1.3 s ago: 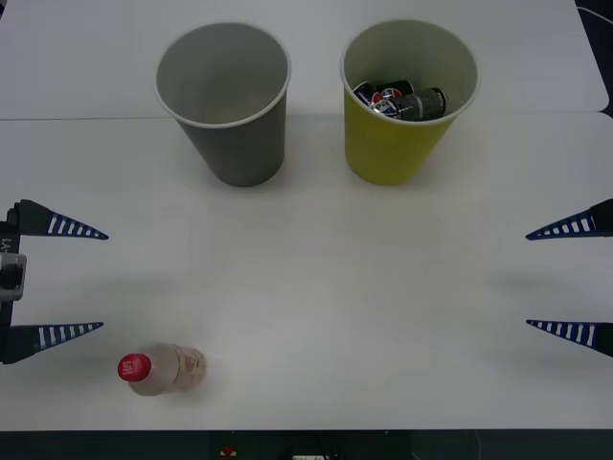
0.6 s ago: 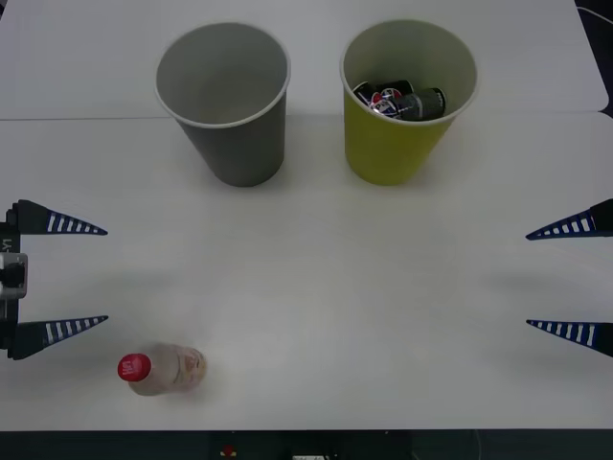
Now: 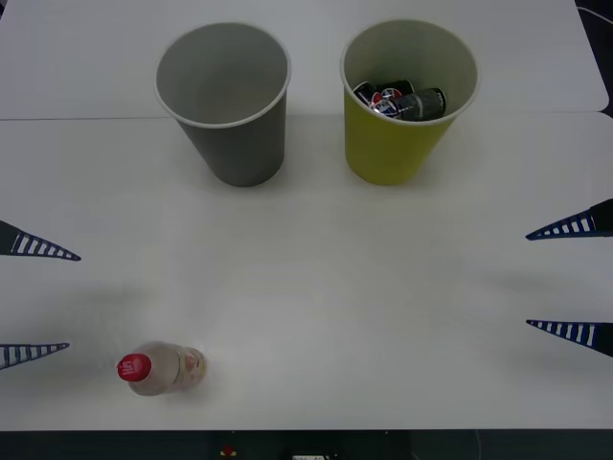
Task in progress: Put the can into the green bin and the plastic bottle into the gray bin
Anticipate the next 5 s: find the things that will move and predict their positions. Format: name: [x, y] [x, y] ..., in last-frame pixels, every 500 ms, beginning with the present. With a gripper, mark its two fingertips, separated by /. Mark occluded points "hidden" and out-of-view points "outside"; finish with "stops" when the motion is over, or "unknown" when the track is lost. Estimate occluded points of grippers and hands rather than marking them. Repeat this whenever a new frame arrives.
plastic bottle with red cap: [166, 369] [166, 369] [166, 369] [166, 369] [164, 364] [162, 360] [164, 342] [166, 324] [173, 288] [152, 240] [129, 163]
left gripper: [80, 259]/[70, 345] [90, 290]/[74, 376] [104, 318]/[82, 404] [139, 326]/[121, 408] [159, 332]/[147, 397] [179, 337]/[172, 387] [179, 322]/[178, 368] [178, 306]/[183, 349] [186, 271]/[195, 308] [171, 224]/[181, 254] [153, 153]/[164, 177]

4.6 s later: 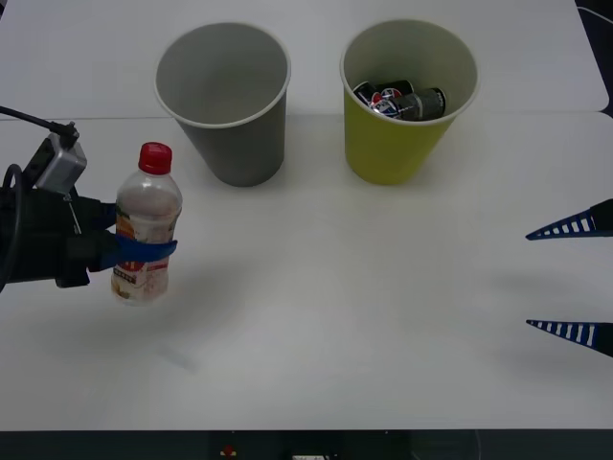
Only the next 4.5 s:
plastic bottle with red cap: [147, 230] [124, 146] [144, 47] [185, 16] [206, 45] [223, 88] [237, 125] stops
left gripper: [168, 215]/[177, 242] [149, 137]/[160, 161] [169, 40]/[178, 62] [205, 7]/[215, 31] [218, 2]/[230, 32] [224, 1]/[239, 38] [224, 9]/[240, 55] [178, 77]/[193, 136] [132, 145]/[146, 217] [102, 191]/[115, 271]

